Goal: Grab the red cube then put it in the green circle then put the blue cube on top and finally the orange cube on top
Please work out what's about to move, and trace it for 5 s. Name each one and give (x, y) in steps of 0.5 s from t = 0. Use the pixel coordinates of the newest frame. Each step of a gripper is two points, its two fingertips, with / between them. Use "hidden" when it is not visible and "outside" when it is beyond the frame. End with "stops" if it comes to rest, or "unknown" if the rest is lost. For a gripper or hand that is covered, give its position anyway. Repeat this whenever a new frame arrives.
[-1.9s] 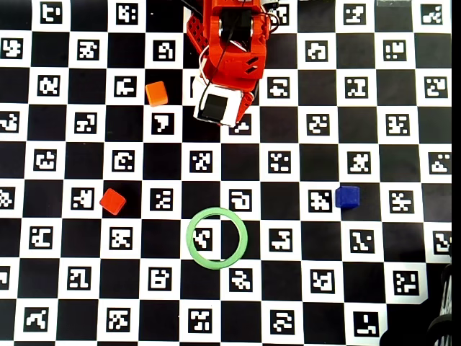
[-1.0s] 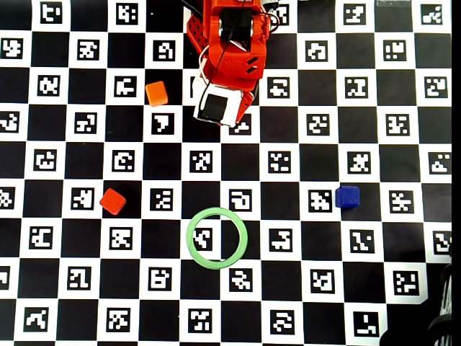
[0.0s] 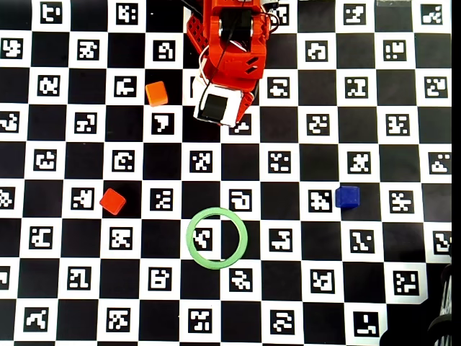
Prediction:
red robot gripper: (225, 122)/(228, 118) (225, 122)/(228, 118) (225, 123)/(228, 118) (225, 126)/(228, 121) (212, 141)/(216, 133) (174, 173)/(176, 160) (130, 200)/(137, 177) (85, 219)/(103, 176) (78, 225)/(101, 180) (85, 226)/(109, 185) (89, 228)/(115, 188)

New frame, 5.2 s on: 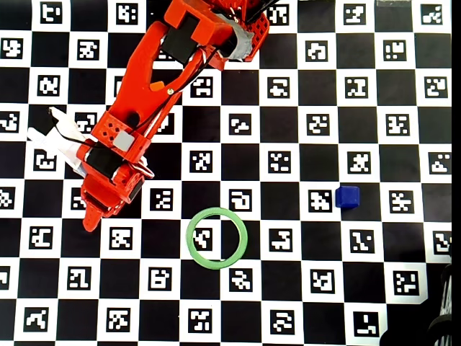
red robot gripper: (89, 229)/(115, 189) (92, 231)/(117, 192) (95, 225)/(117, 192) (104, 214)/(117, 192) (107, 211)/(118, 191) (122, 209)/(132, 189) (156, 211)/(161, 190) (185, 222)/(188, 200) (208, 245)/(210, 221) (215, 255)/(217, 231) (215, 256)/(216, 232)

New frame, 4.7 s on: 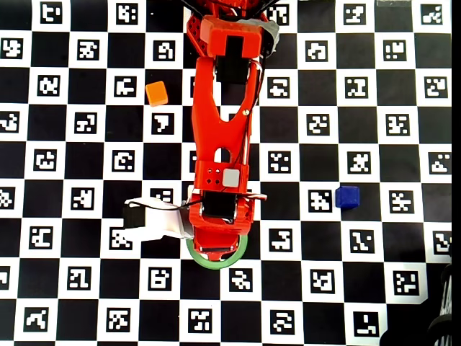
red robot gripper: (213, 257)/(215, 232) (216, 256)/(217, 231) (217, 259)/(218, 230) (215, 273)/(217, 230) (209, 276)/(214, 226) (209, 264)/(219, 213) (263, 251)/(268, 198) (346, 240)/(340, 186) (386, 232)/(376, 180) (370, 230)/(370, 181) (353, 232)/(359, 185)

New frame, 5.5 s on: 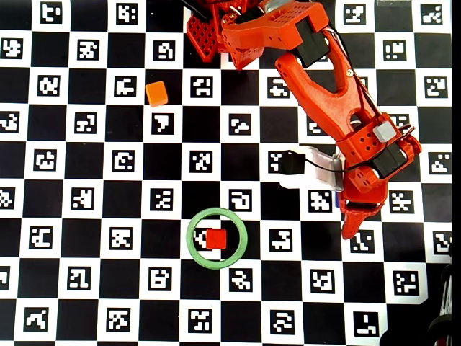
blue cube: (347, 197) (347, 197) (348, 198) (344, 198) (338, 197) hidden hidden hidden hidden hidden hidden
red robot gripper: (346, 236)/(353, 187) (344, 235)/(351, 187) (347, 223)/(351, 188) (345, 216)/(348, 190) (331, 224)/(332, 199) (296, 242)/(296, 216) (245, 252)/(245, 226) (224, 256)/(225, 231) (217, 258)/(219, 232) (215, 256)/(217, 231) (215, 254)/(217, 230)

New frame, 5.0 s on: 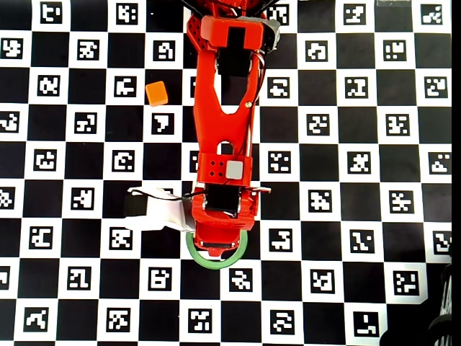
red robot gripper: (215, 254)/(217, 230) (215, 254)/(218, 230) (214, 270)/(218, 229) (200, 249)/(206, 206) (178, 220)/(185, 174) (145, 169)/(151, 124) (142, 137)/(145, 94) (149, 123)/(150, 82) (157, 118)/(156, 79) (158, 118)/(156, 79) (162, 118)/(156, 79)

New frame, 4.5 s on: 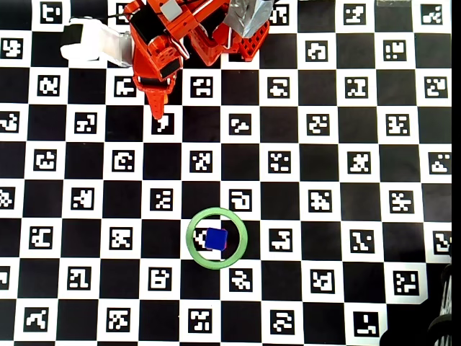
red robot gripper: (158, 118)/(156, 79) (162, 118)/(156, 79) (162, 119)/(155, 80) (162, 120)/(154, 80) (161, 121)/(153, 81) (164, 121)/(155, 82) (161, 110)/(155, 82) (162, 105)/(156, 82) (163, 130)/(157, 107) (170, 163)/(166, 140) (188, 205)/(187, 181)

